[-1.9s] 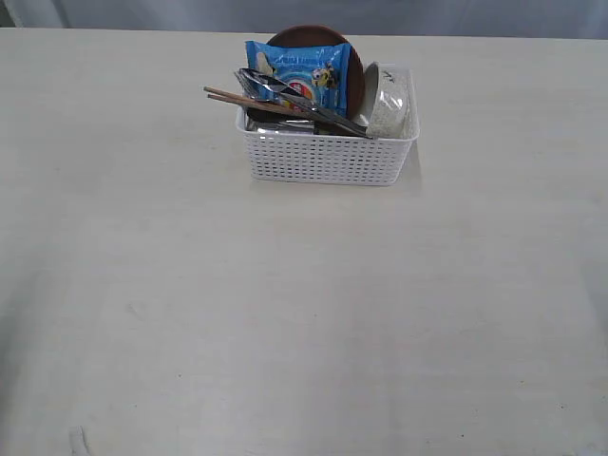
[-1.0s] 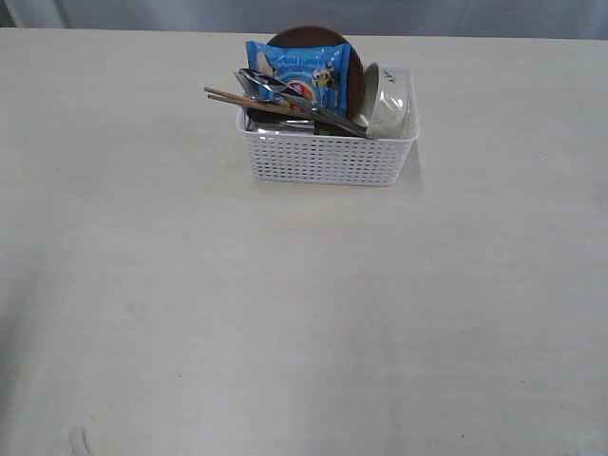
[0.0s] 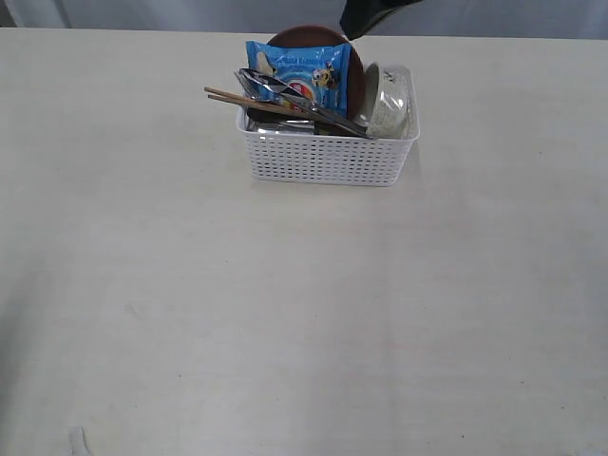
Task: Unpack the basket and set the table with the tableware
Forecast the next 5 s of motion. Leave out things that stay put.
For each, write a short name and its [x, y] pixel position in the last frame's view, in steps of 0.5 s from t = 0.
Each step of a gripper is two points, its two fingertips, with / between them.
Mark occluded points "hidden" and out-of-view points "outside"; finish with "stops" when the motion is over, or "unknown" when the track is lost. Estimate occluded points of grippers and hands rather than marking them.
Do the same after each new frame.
silver fork: [295, 103] [295, 103] [295, 103] [295, 103] [295, 103] [297, 65] [260, 82] [144, 217] [155, 231] [166, 245] [156, 269]
robot's right gripper: [350, 30]/[350, 30] [313, 95]/[313, 95] [300, 92]/[314, 87] [289, 112]/[312, 106] [291, 122]/[293, 121] [284, 76]/[286, 76] [272, 41]/[276, 41] [128, 227]/[133, 227] [182, 243]/[187, 243] [168, 243]/[173, 244] [148, 278]/[152, 278]

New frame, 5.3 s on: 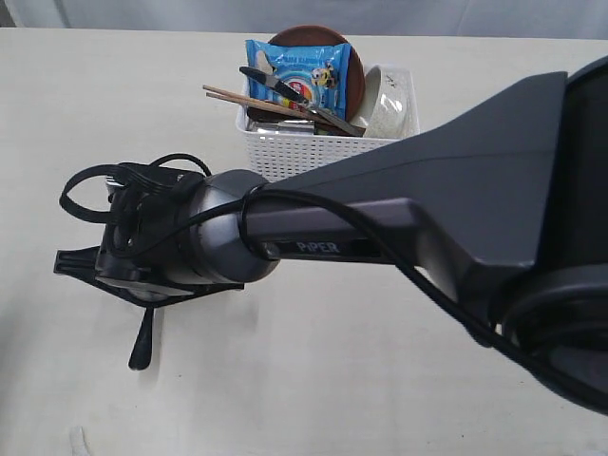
silver table knife: [300, 100] [300, 100] [300, 100] [300, 100] [300, 100] [300, 100] [299, 101] [298, 101] [301, 87] [307, 57] [307, 26]
robot's right gripper: [155, 283]/[160, 283] [151, 284]/[155, 285] [129, 281]/[166, 285] [126, 148]/[174, 145] [315, 34]/[351, 23] [311, 86]/[336, 71] [295, 103]/[318, 90] [296, 117]/[317, 105] [305, 101]/[308, 99] [305, 60]/[307, 59] [309, 4]/[311, 3]

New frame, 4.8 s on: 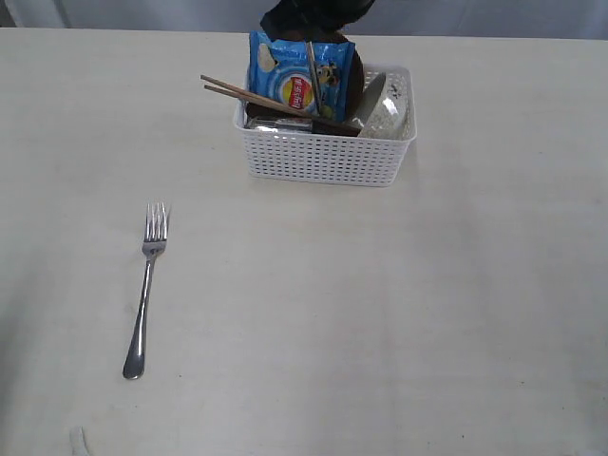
silver table knife: [308, 36] [305, 10] [263, 16] [142, 117] [76, 239] [90, 268] [92, 272] [102, 274] [121, 267] [113, 268] [105, 270]
robot's right gripper: [307, 34]/[309, 32] outside outside [115, 105]/[117, 105] [68, 238]/[70, 239] [87, 260]/[89, 260] [90, 260]/[91, 261] [103, 263]/[104, 263] [116, 257]/[118, 258] [109, 268]/[111, 268] [109, 262]/[110, 262]

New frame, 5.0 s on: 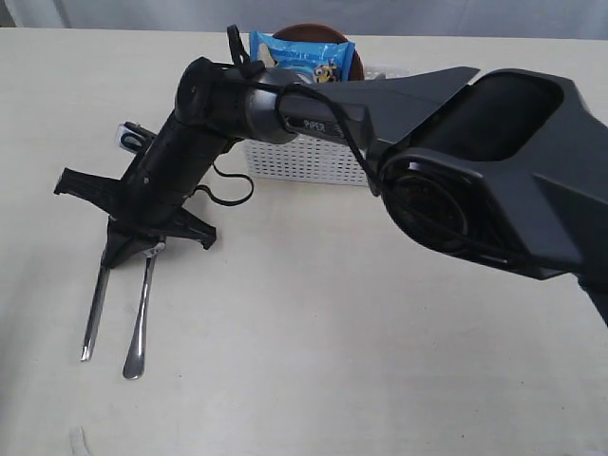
silver table knife: [105, 270] [118, 268] [110, 285] stops
pair of wooden chopsticks: hidden hidden hidden hidden [274, 105] [274, 105] [274, 105] [274, 105] [274, 96] [275, 92] [284, 67]
robot's right gripper: [109, 262]/[110, 262] [119, 260]/[120, 260] [121, 273]/[121, 273] [120, 264]/[120, 264] [98, 99]/[98, 99] [270, 28]/[270, 28] [293, 66]/[304, 60] [269, 103]/[293, 87] [254, 111]/[266, 103] [258, 107]/[265, 102] [251, 54]/[254, 52]

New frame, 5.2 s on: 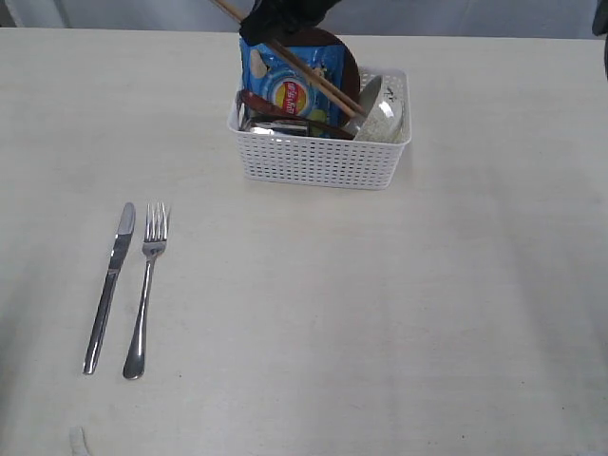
pair of wooden chopsticks: [289, 55] [366, 15] [498, 78] [516, 190] [506, 193] [495, 197] [488, 199] stops
dark wooden spoon: [292, 115] [292, 115] [292, 115] [292, 115] [292, 115] [292, 115] [291, 115] [290, 117] [295, 76] [372, 27] [545, 66]
robot's right gripper: [247, 37]/[250, 35] outside [501, 80]/[507, 81] [498, 165]/[503, 166] [468, 168]/[494, 175] [427, 32]/[454, 36] [241, 117]/[259, 97] [244, 112]/[253, 102] [235, 54]/[239, 50] outside [509, 14]/[515, 15]

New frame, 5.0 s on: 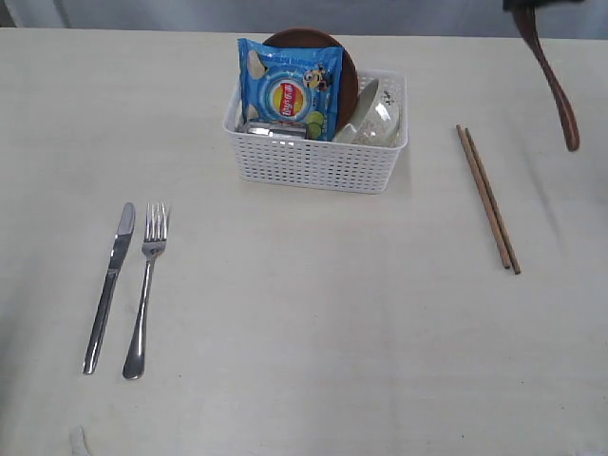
dark wooden spoon: [545, 66] [534, 114] [523, 161] [512, 209] stops
blue Lay's chips bag: [290, 91] [290, 91] [290, 91] [290, 91] [290, 91] [290, 91] [290, 91] [290, 91] [281, 94] [270, 96] [271, 95]
white perforated basket: [316, 135] [316, 135] [316, 135] [316, 135] [316, 135] [316, 135] [316, 135] [316, 135] [310, 136] [301, 137] [299, 137]
brown round plate: [305, 82] [305, 82] [305, 82] [305, 82] [305, 82] [305, 82] [305, 82] [305, 82] [296, 85] [283, 89] [281, 88]
speckled white bowl: [371, 115] [371, 115] [371, 115] [371, 115] [371, 115] [371, 115] [371, 115] [371, 115] [365, 115] [358, 115] [356, 116]
shiny steel cup: [275, 134] [275, 134] [275, 134] [275, 134] [275, 134] [275, 134] [275, 134] [275, 134] [268, 136] [259, 138] [257, 138]
robot's right gripper: [509, 14]/[515, 15] [493, 144]/[499, 146] [486, 162]/[492, 164] [473, 142]/[506, 152] [427, 16]/[462, 28] [351, 13]/[385, 2] [334, 21]/[366, 13] [309, 46]/[337, 38] [312, 75]/[342, 63] [310, 77]/[324, 69] [315, 69]/[322, 66]

